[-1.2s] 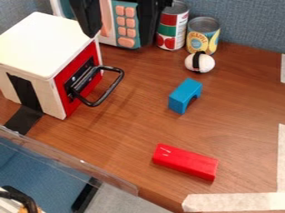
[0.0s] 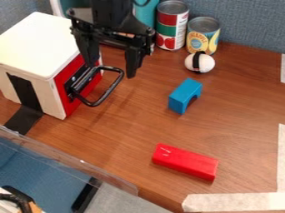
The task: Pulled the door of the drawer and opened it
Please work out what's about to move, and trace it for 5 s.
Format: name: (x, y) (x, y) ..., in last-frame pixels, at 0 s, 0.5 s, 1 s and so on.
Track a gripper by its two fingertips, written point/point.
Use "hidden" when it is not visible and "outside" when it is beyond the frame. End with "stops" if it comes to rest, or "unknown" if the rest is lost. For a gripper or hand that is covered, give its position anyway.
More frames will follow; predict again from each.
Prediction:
wooden drawer with red front and black handle: (52, 69) (52, 69) (52, 69) (52, 69) (52, 69) (52, 69) (56, 70) (69, 74) (83, 78) (93, 81) (100, 83)
black robot gripper: (91, 67)/(130, 78) (92, 74)/(128, 87) (93, 81)/(125, 96) (97, 86)/(127, 101) (103, 89)/(132, 103) (105, 93)/(127, 103) (110, 97)/(122, 103) (126, 103)/(134, 106) (142, 108)/(151, 111) (153, 110)/(162, 114) (159, 113)/(170, 116)

